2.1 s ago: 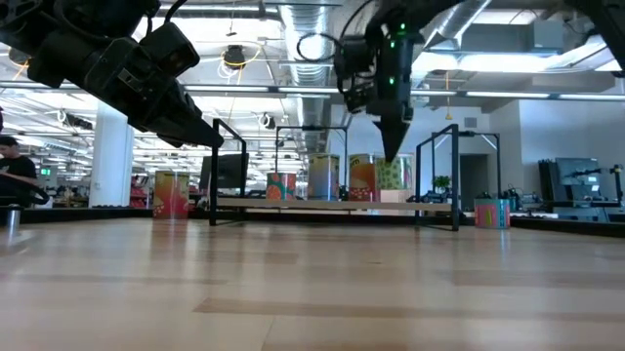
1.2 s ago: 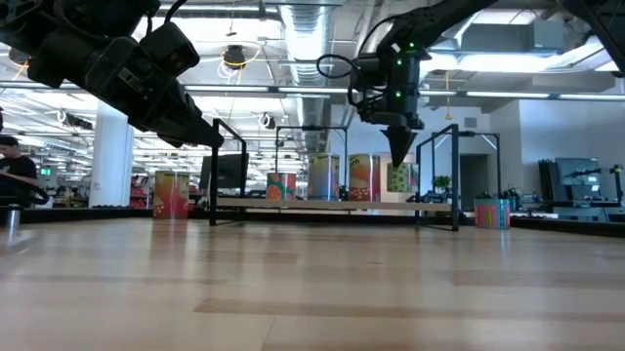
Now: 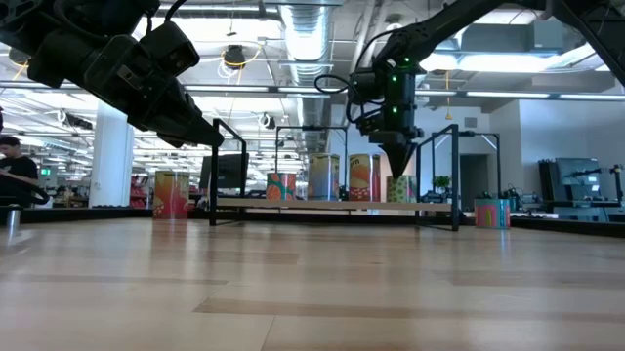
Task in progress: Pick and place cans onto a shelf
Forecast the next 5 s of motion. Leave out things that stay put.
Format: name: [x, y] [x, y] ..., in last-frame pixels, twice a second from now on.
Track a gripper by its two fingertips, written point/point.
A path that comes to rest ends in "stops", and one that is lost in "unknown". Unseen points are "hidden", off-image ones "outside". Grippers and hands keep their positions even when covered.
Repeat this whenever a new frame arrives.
robot's left gripper: [221, 141]/[221, 141] [221, 141]/[221, 141] [219, 142]/[219, 142] [217, 141]/[217, 141] [204, 142]/[204, 142] [170, 150]/[170, 150] stops
robot's right gripper: [396, 176]/[399, 174] [391, 155]/[394, 154] [375, 98]/[375, 99] [363, 56]/[363, 56] [367, 63]/[367, 65] [412, 70]/[411, 70] [503, 183]/[503, 183] [509, 168]/[514, 169] [498, 176]/[516, 182] [497, 198]/[513, 203] [503, 201]/[508, 203]

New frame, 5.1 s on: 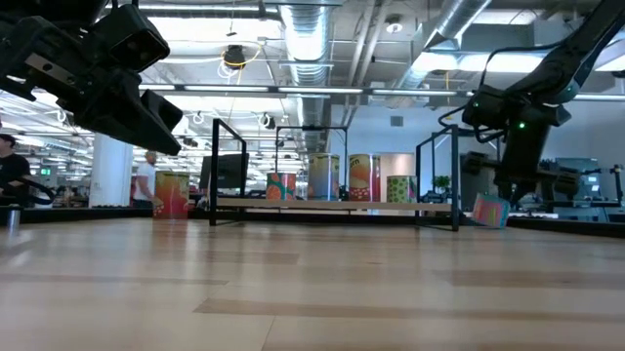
short pink and teal can: [490, 211] [476, 138] [460, 112] [444, 116] [365, 202] [309, 211] [293, 212] stops
robot's left gripper: [174, 150]/[174, 150] [174, 150]/[174, 150] [175, 150]/[175, 150] [175, 150]/[175, 150] [175, 150]/[175, 150] [176, 149]/[176, 149] [187, 131]/[187, 131] [223, 90]/[223, 90] [254, 109]/[254, 109] [298, 155]/[297, 154] [298, 184]/[297, 189]
robot's right gripper: [505, 201]/[506, 201] [496, 143]/[497, 144] [456, 53]/[456, 53] [433, 102]/[433, 102] [358, 176]/[359, 176] [309, 183]/[313, 182] [340, 113]/[343, 112] [370, 62]/[370, 63] [400, 11]/[399, 11] [399, 12]/[399, 13] [396, 22]/[396, 23]

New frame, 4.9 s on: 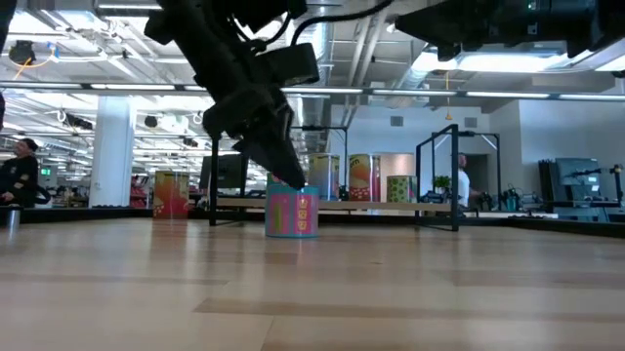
short pink and teal can: [292, 212] [285, 211] [285, 211] [285, 193] [282, 171] [279, 178] [275, 182] stops
robot's left gripper: [303, 183]/[301, 187] [292, 194]/[291, 197] [294, 180]/[294, 186] [282, 194]/[282, 195] [292, 155]/[292, 155] [288, 168]/[288, 168] [283, 172]/[284, 172] [283, 171]/[285, 172] [285, 170]/[287, 171] [294, 134]/[296, 135] [273, 46]/[273, 46]

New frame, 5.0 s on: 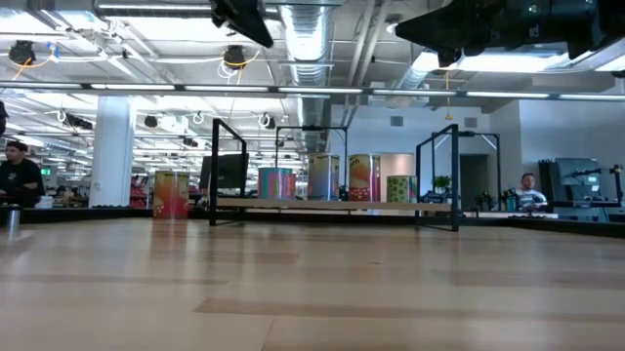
tall red and yellow corn can: [171, 195] [171, 195] [171, 195] [171, 195] [171, 195] [171, 195] [170, 190] [166, 162] [175, 119] [246, 161] [298, 193]
robot's left gripper: [273, 46]/[273, 46] [196, 54]/[196, 54] [83, 48]/[82, 48] [137, 95]/[137, 95] [168, 132]/[168, 132] [179, 159]/[176, 162] [172, 178]/[171, 180] [153, 138]/[153, 138] [135, 76]/[135, 76] [222, 135]/[222, 135] [298, 163]/[298, 163]

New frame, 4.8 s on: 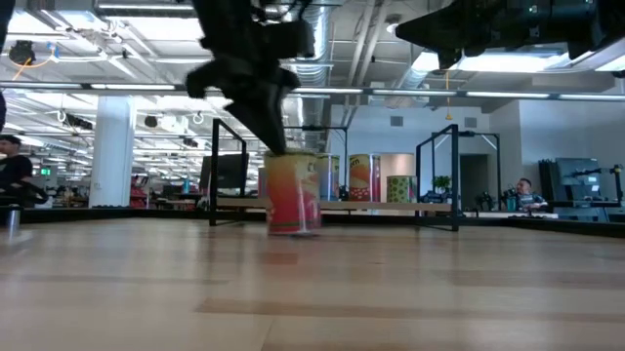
tall red and yellow corn can: [293, 193] [307, 194] [307, 194] [307, 194] [307, 194] [298, 194] [318, 171] [357, 138] [371, 169] stops
robot's left gripper: [279, 153]/[279, 153] [313, 131]/[312, 131] [270, 37]/[270, 37] [193, 41]/[193, 40] [183, 35]/[183, 35] [188, 52]/[188, 52] [189, 55]/[189, 54] [188, 59]/[188, 59] stops
robot's right gripper: [397, 30]/[396, 31] [397, 33]/[396, 33] [397, 38]/[397, 39] [375, 46]/[375, 48] [328, 105]/[327, 107] [322, 165]/[318, 159] [321, 156]/[321, 156] [353, 107]/[353, 107] [364, 139]/[364, 139] [364, 143]/[364, 143] [365, 147]/[365, 147]

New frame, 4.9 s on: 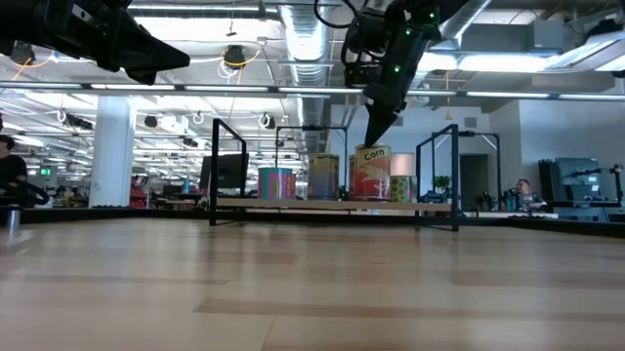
robot's left gripper: [188, 60]/[187, 60] [188, 60]/[187, 60] [187, 52]/[187, 52] [188, 27]/[188, 27] [179, 41]/[179, 40] [185, 52]/[185, 51] [188, 58]/[187, 58] [185, 77]/[184, 77] [183, 85]/[183, 85] stops
robot's right gripper: [365, 144]/[365, 144] [363, 146]/[365, 146] [330, 104]/[330, 104] [296, 37]/[296, 37] outside [473, 28]/[473, 28] outside outside outside outside outside

